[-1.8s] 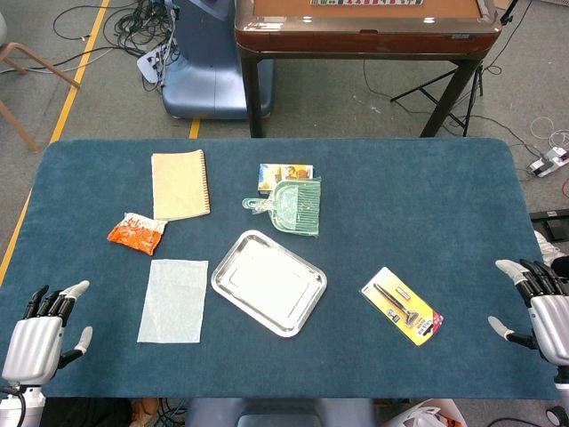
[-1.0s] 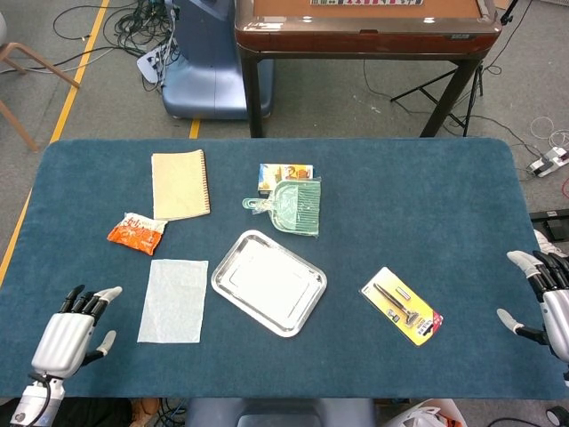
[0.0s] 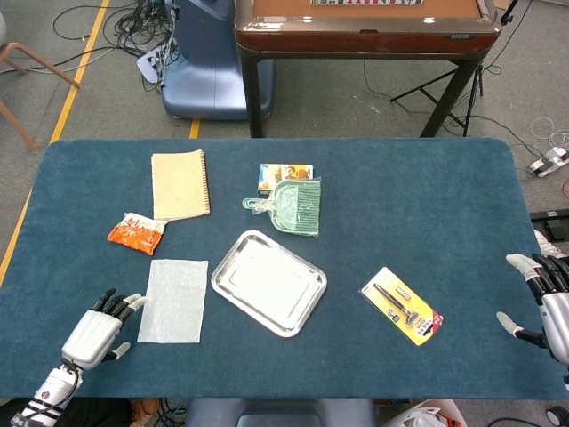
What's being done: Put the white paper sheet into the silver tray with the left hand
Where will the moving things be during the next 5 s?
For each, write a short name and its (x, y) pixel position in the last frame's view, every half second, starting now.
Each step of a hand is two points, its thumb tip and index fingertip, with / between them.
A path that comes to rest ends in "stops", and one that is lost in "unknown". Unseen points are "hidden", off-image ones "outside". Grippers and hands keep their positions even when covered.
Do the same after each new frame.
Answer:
white paper sheet: (173, 301) (173, 301) (175, 301) (180, 298) (182, 290) (196, 276) (233, 275) (270, 293) (278, 298) stops
left robot hand: (128, 344)/(145, 299) (137, 343)/(152, 303) (150, 340)/(161, 307) (160, 328)/(166, 301) (165, 310)/(169, 295) (184, 284)/(187, 276) (224, 285)/(228, 278) (258, 308)/(260, 302) (271, 319)/(286, 298) (272, 324)/(291, 299) (273, 317)/(283, 299)
right robot hand: (498, 313)/(508, 257) (497, 314)/(507, 258) (500, 315)/(511, 259) (502, 315)/(513, 258) (503, 315)/(515, 259) (504, 316)/(515, 259) (505, 317)/(517, 260) (507, 318)/(519, 261) stops

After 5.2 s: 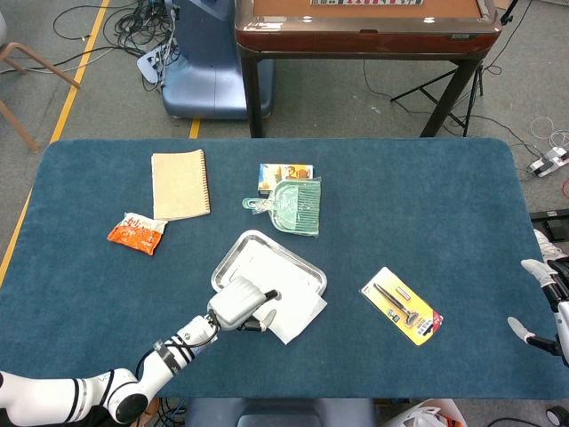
white paper sheet: (281, 300) (281, 300) (281, 300) (279, 297) (270, 285) stops
left robot hand: (275, 311)/(280, 298) (274, 297)/(283, 278) (278, 291)/(285, 272) (275, 284)/(280, 267) (267, 276)/(268, 258) (261, 272)/(263, 254) (266, 277)/(268, 259) (265, 277)/(267, 258) (265, 273)/(267, 255) (241, 273)/(248, 235) (190, 279)/(194, 232)
right robot hand: (509, 318)/(523, 262) (507, 316)/(520, 260) (508, 316)/(521, 260) (511, 318)/(525, 262) (512, 319)/(527, 263) (513, 320)/(529, 264) (516, 321)/(531, 265) (517, 321)/(533, 265) (518, 320)/(534, 264) (518, 319)/(533, 263) (511, 319)/(524, 261)

